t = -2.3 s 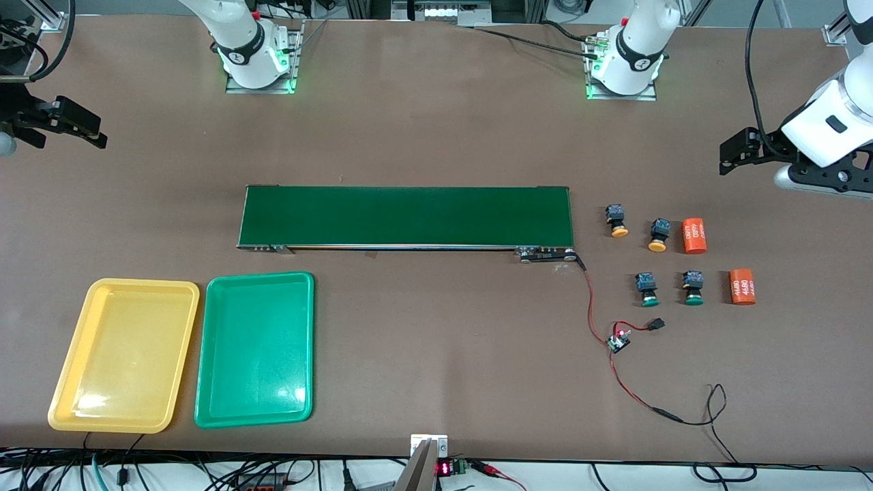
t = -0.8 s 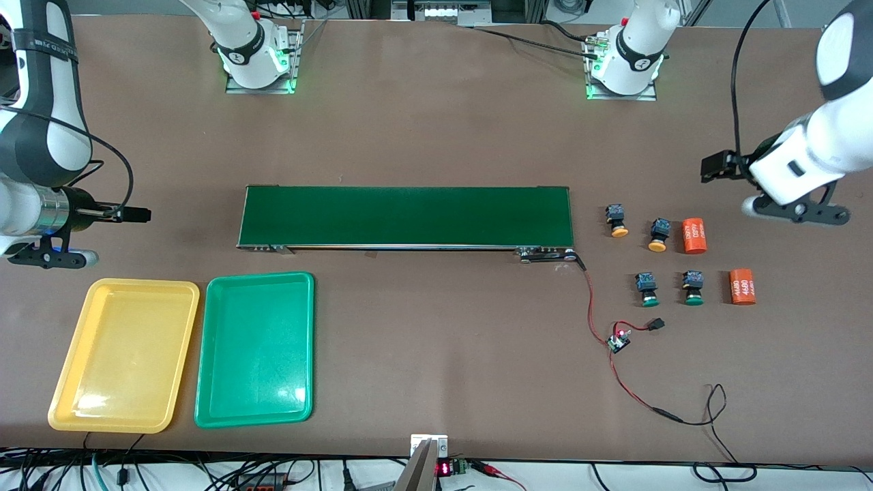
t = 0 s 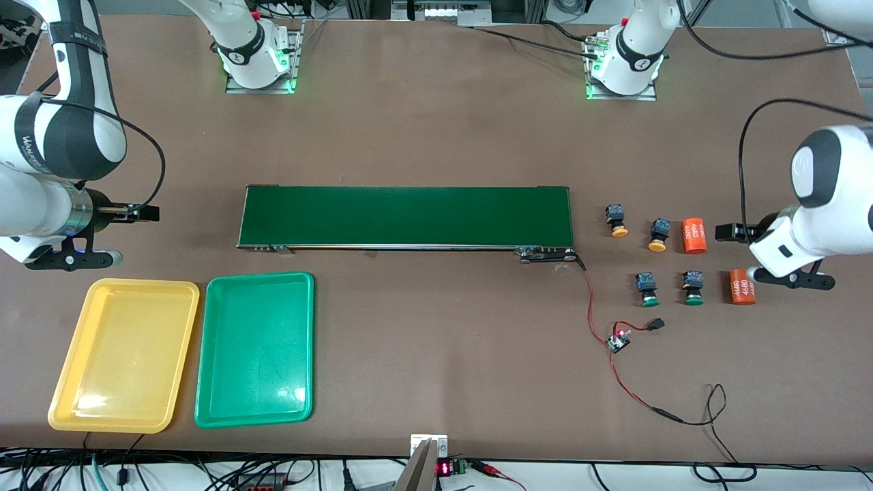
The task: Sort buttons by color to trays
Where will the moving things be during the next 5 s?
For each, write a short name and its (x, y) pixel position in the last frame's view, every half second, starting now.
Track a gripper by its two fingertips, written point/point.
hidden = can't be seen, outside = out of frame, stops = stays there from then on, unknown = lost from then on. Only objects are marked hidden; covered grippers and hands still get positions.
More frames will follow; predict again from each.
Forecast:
orange cylinder: (694, 236) (694, 236) (694, 236) (698, 236) hidden hidden (549, 211) (540, 209) (532, 207) (523, 205) (515, 214)
robot's left gripper: (719, 237)/(764, 242) (696, 239)/(734, 243) (679, 234)/(714, 238) (684, 235)/(703, 238) (685, 205)/(704, 215) (604, 184)/(614, 202) (554, 198)/(559, 218) (545, 197)/(548, 220) (581, 182)/(595, 220) (642, 205)/(669, 243) (693, 239)/(729, 272)
robot's right gripper: (105, 216)/(153, 216) (106, 216)/(154, 216) (107, 216)/(154, 216) (117, 217)/(163, 216) (123, 200)/(168, 199) (162, 182)/(202, 182) (219, 179)/(259, 181) (216, 186)/(257, 189) (214, 190)/(255, 193) (217, 193)/(258, 196) (227, 203)/(268, 205)

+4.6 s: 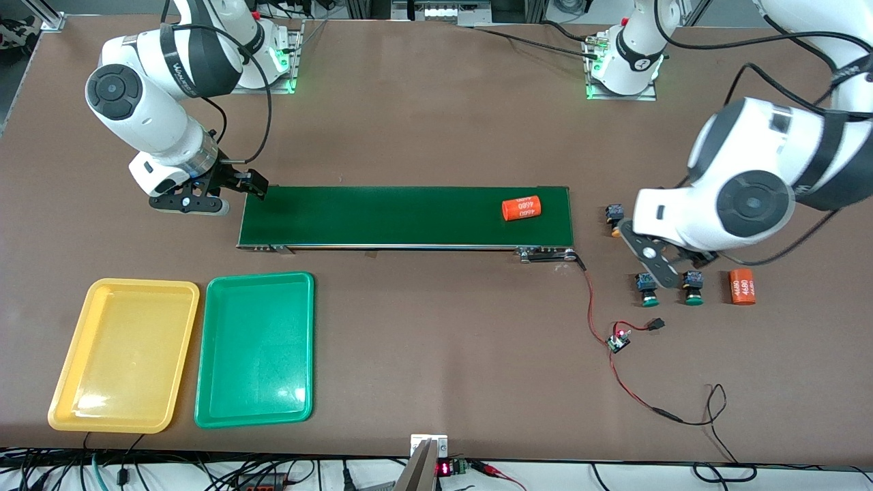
orange cylinder: (521, 207) (514, 215) (506, 215) (497, 211) (488, 211) (479, 211) (470, 210) (462, 210) (453, 210) (444, 210) (434, 210)
orange cylinder: (742, 286) (742, 286) (742, 286) (742, 286) (742, 286) (732, 273) (718, 254) hidden (528, 210) stops
robot's left gripper: (651, 212)/(681, 250) (704, 244)/(742, 275) (735, 272)/(777, 287) (727, 282)/(766, 290) (728, 280)/(762, 287) (730, 279)/(749, 284) (701, 232)/(720, 243) (591, 201)/(601, 219) (540, 196)/(545, 215) (540, 195)/(547, 223) (588, 198)/(607, 235)
robot's right gripper: (219, 195)/(260, 198) (231, 205)/(272, 206) stops

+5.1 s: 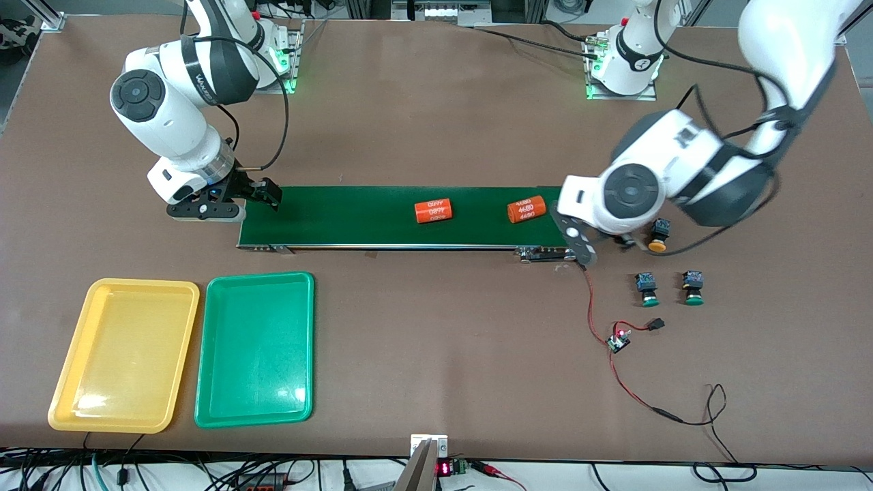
orange cylinder: (432, 210) (423, 210) (414, 210) (405, 210) (397, 210) (389, 210) (380, 210) (371, 210) (362, 210) (353, 210) (344, 210)
orange cylinder: (527, 209) (518, 209) (509, 209) (499, 209) (491, 209) (483, 209) (474, 209) (465, 209) (456, 209) (445, 209) (437, 209)
yellow push button: hidden (617, 220) (617, 220) (617, 220) (617, 220) (617, 220) (617, 220) (618, 221) (623, 223) (570, 208) (535, 211)
robot's left gripper: (594, 200)/(616, 236) (632, 213)/(673, 237) (648, 258)/(688, 268) (649, 246)/(686, 247) (632, 228)/(667, 227) (613, 225)/(645, 223) (602, 210)/(632, 209) (603, 209)/(617, 209) (610, 212)/(624, 212) (558, 188)/(573, 191) (527, 194)/(541, 197)

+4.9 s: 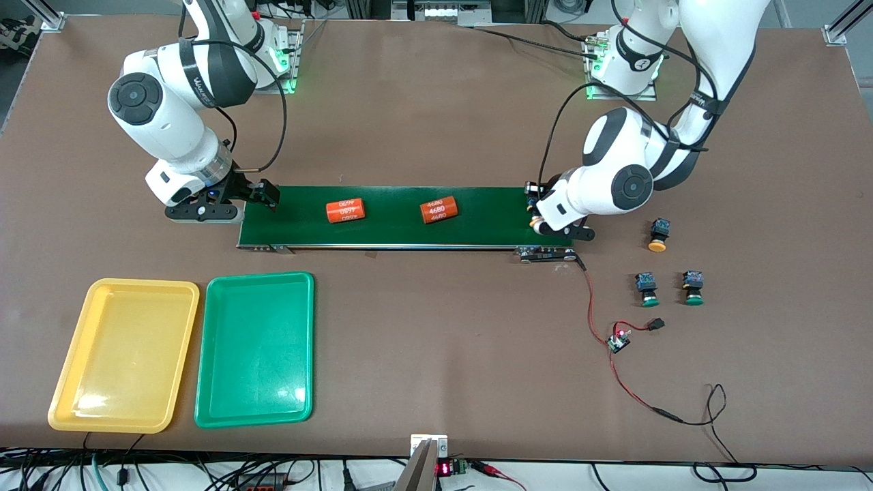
orange cylinder: (345, 210) (336, 210) (328, 210) (320, 210) (314, 210) hidden hidden hidden (270, 210) (265, 210) (256, 210)
orange cylinder: (438, 209) (430, 209) (421, 209) (413, 209) (404, 209) (395, 209) (386, 209) (377, 209) (368, 209) (360, 209) (352, 209)
yellow push button: (536, 210) (527, 215) (519, 215) (510, 215) (501, 215) (492, 215) (483, 215) (474, 215) (466, 215) (458, 215) (449, 215)
yellow push button: (659, 235) (659, 235) hidden hidden (659, 235) hidden hidden hidden hidden hidden (533, 221)
robot's left gripper: (528, 192)/(543, 194) (522, 197)/(550, 201) (596, 221)/(630, 216) (646, 223)/(684, 227) (644, 227)/(678, 237) (650, 221)/(665, 225) (625, 213)/(641, 220) (564, 197)/(579, 202) (539, 200)/(554, 204) (534, 202)/(561, 209) (581, 218)/(618, 220)
robot's right gripper: (230, 209)/(271, 210) (230, 209)/(271, 210) (240, 207)/(280, 209) (281, 204)/(320, 207) (303, 203)/(340, 207) stops

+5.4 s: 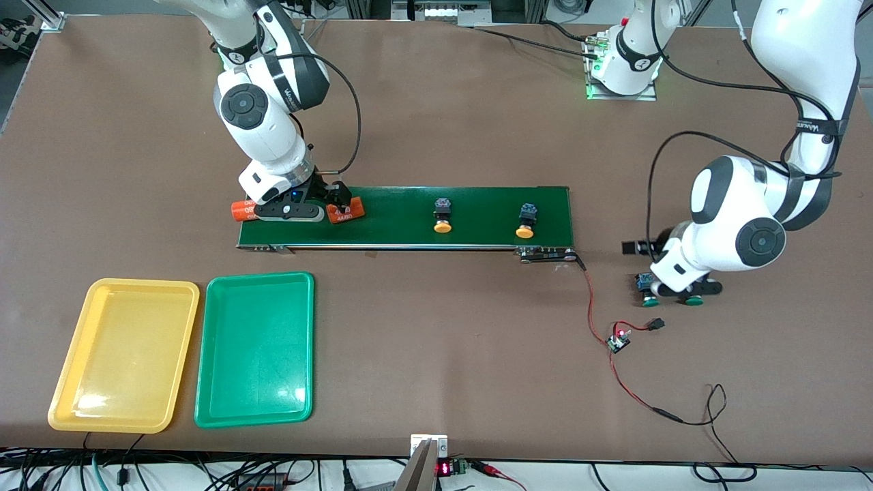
orange cylinder: (250, 210) (240, 210) (220, 229) (212, 240) stops
orange cylinder: (345, 209) (337, 209) (327, 210) (319, 210) (310, 210) (300, 210) (291, 210) (283, 209) (275, 209) (266, 209) (257, 209)
yellow push button: (442, 215) (433, 215) (424, 215) (416, 215) (407, 215) (397, 215) (393, 215) hidden hidden hidden (310, 232)
yellow push button: (527, 221) (518, 221) (509, 221) (499, 221) (490, 221) (481, 221) (473, 221) (464, 221) (455, 221) (447, 221) (438, 221)
green push button: (647, 289) (647, 289) (647, 289) (647, 289) (648, 288) (649, 288) hidden hidden (517, 214) (512, 215) (503, 215)
robot's left gripper: (628, 249)/(666, 248) (629, 274)/(666, 271) (633, 277)/(668, 273) (625, 281)/(659, 277) (633, 281)/(648, 280) (620, 262)/(636, 262) (560, 218)/(577, 219) (522, 205)/(538, 207) (513, 202)/(539, 205) (550, 223)/(588, 223) (620, 246)/(658, 249)
robot's right gripper: (303, 209)/(341, 211) (303, 209)/(341, 211) (303, 210)/(341, 211) (303, 208)/(341, 209) (314, 204)/(352, 205) (329, 207)/(367, 208) (353, 212)/(391, 213) (362, 217)/(399, 218) (352, 222)/(388, 225) (357, 227)/(370, 228) (306, 239)/(320, 240)

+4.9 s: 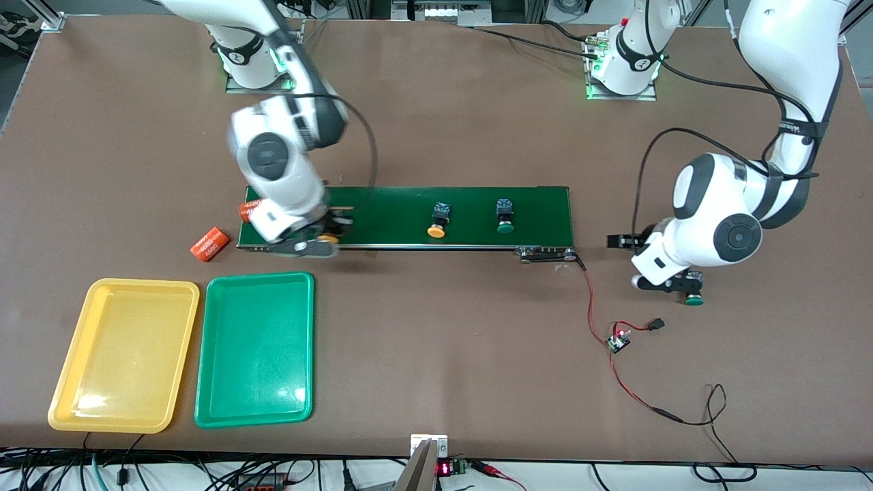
orange cylinder: (258, 209) (251, 209) (241, 209) (235, 213) stops
yellow push button: (329, 228) (220, 250) (123, 279) (117, 300) (122, 319) stops
yellow push button: (439, 221) (430, 221) (421, 221) (413, 221) (404, 221) (395, 221) (386, 221) (378, 221) (370, 221) (361, 221) (357, 221)
green push button: (505, 215) (497, 215) (488, 215) (479, 215) (470, 215) (462, 215) (453, 215) (445, 215) (437, 215) (428, 215) (424, 215)
green push button: (693, 288) (693, 288) hidden hidden hidden hidden hidden (540, 213) (519, 217) (509, 218) (505, 218)
robot's left gripper: (611, 242)/(648, 244) (663, 254)/(704, 262) (676, 274)/(712, 289) (677, 273)/(710, 286) (687, 278)/(702, 284) (660, 247)/(676, 254) (586, 204)/(600, 211) (521, 204)/(536, 208) (511, 204)/(543, 212) (560, 214)/(599, 220) (645, 180)/(694, 187)
robot's right gripper: (323, 236)/(337, 237) (214, 259)/(229, 260) (126, 286)/(141, 284) (104, 312)/(120, 310) (104, 320)/(125, 317) (108, 302)/(150, 299) (178, 238)/(218, 240) (263, 191)/(300, 197) (302, 192)/(340, 194) (315, 206)/(351, 207) (318, 208)/(353, 212)

